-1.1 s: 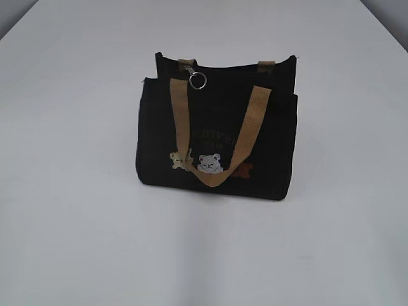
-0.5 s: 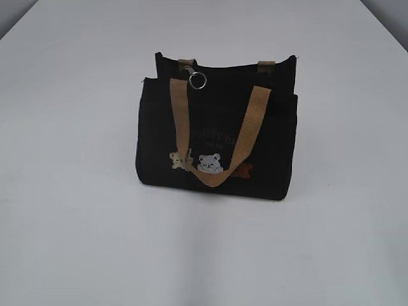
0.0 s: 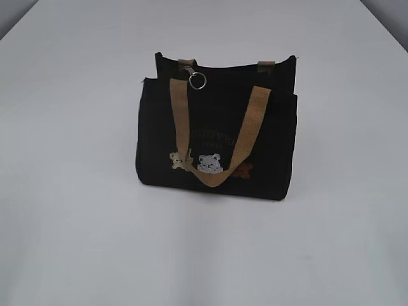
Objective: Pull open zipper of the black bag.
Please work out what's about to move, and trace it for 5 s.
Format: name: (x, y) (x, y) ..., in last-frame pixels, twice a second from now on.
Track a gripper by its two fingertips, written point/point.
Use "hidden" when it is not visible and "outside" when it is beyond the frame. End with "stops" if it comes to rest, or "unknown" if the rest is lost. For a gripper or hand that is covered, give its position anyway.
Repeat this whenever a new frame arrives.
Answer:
black tote bag with tan straps: (217, 129) (217, 129) (217, 129) (215, 132) (211, 134) (203, 138) (203, 139) (204, 141) (208, 144) (207, 139) (207, 138)
robot's left gripper: outside (35, 89)/(53, 109) (103, 81)/(118, 99) (161, 89)/(173, 106) (162, 122)/(163, 123) (154, 127)/(156, 129) (154, 127)/(156, 130) (154, 129)/(156, 131) (157, 128)/(159, 130) (139, 137)/(151, 144) (29, 143)/(48, 146)
robot's right gripper: outside outside outside outside outside (246, 100)/(259, 81) (169, 93)/(180, 76) (174, 88)/(175, 87) (270, 88)/(271, 88) (292, 91)/(314, 91) outside

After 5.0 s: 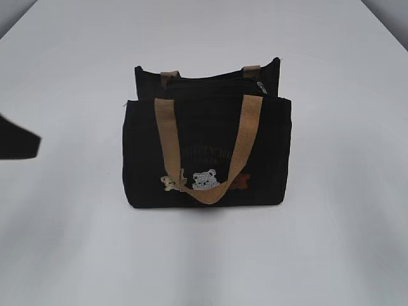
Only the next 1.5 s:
robot's left gripper: (29, 143)/(48, 146) outside stops

